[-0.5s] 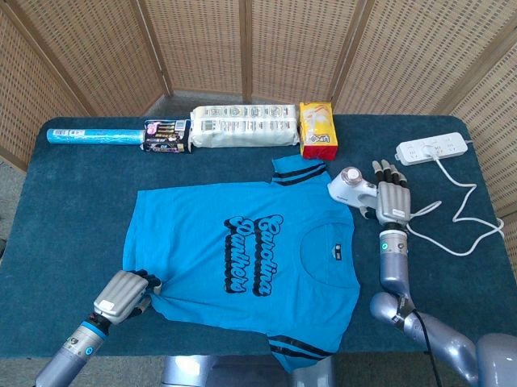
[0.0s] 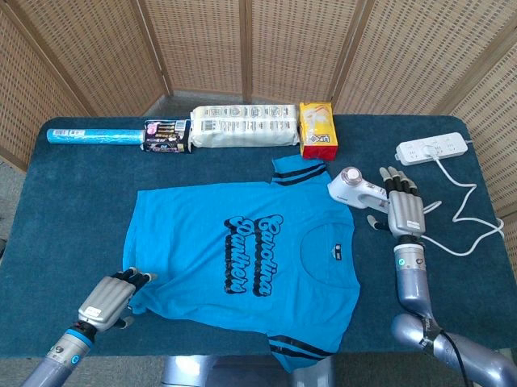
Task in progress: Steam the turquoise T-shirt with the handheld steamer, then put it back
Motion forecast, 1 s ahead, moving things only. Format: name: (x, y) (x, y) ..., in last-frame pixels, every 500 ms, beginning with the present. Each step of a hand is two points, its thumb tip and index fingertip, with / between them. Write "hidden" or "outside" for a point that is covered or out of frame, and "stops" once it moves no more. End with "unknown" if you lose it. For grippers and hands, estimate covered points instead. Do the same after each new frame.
left robot hand: (131, 319)/(155, 277) (98, 308)/(114, 261) (46, 302)/(53, 264)
right robot hand: (369, 217)/(382, 169) (382, 228)/(393, 187) (400, 256)/(406, 225)

